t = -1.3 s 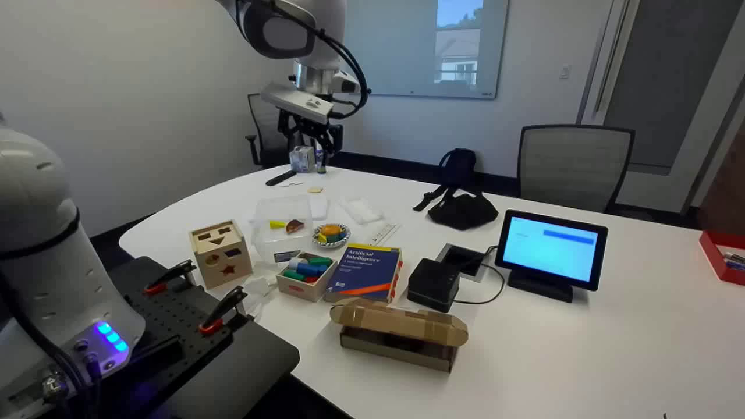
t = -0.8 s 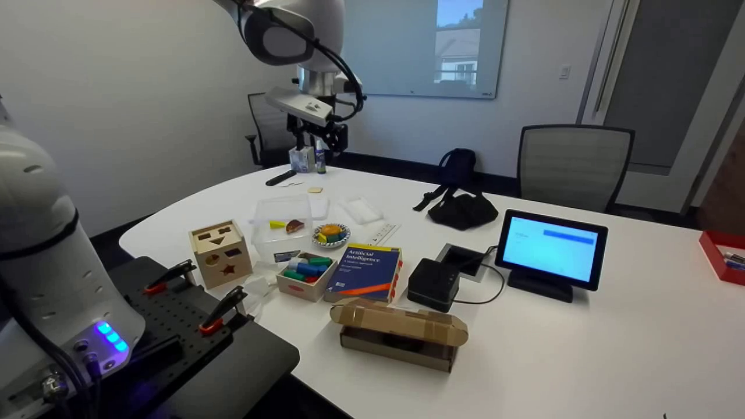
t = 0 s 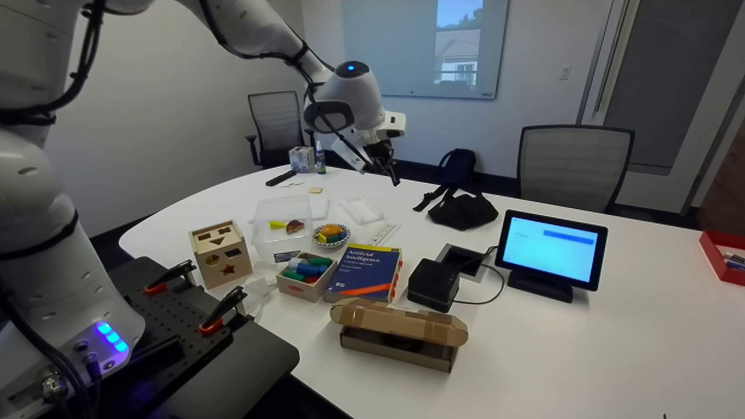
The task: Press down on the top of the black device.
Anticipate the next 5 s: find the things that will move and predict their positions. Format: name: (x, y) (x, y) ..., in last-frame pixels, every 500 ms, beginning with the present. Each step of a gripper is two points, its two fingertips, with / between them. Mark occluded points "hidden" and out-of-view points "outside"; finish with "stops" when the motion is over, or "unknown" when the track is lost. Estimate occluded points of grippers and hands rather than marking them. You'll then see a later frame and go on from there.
gripper: (398, 184)/(381, 172) (446, 213)/(441, 207) (459, 233)/(459, 233) (439, 258)/(439, 257) (437, 261)/(438, 261) (437, 266)/(437, 266) (436, 272)/(436, 272) (438, 274)/(438, 274) (438, 273)/(438, 273) (442, 248)/(442, 248) (439, 212)/(439, 208)

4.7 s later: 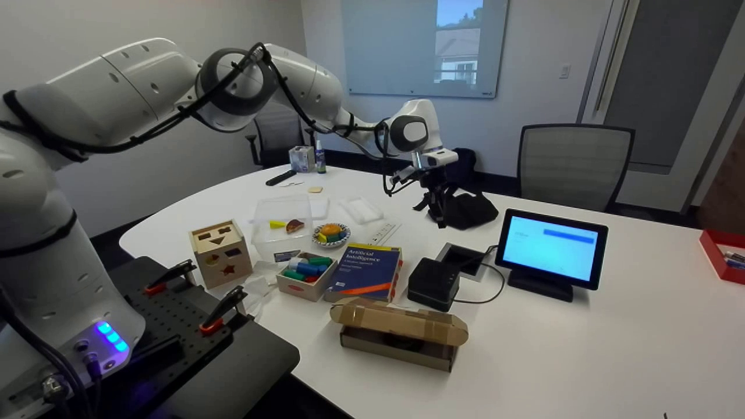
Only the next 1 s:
gripper: (442, 228)/(443, 227) (433, 205)/(433, 199) (422, 200)/(420, 191)

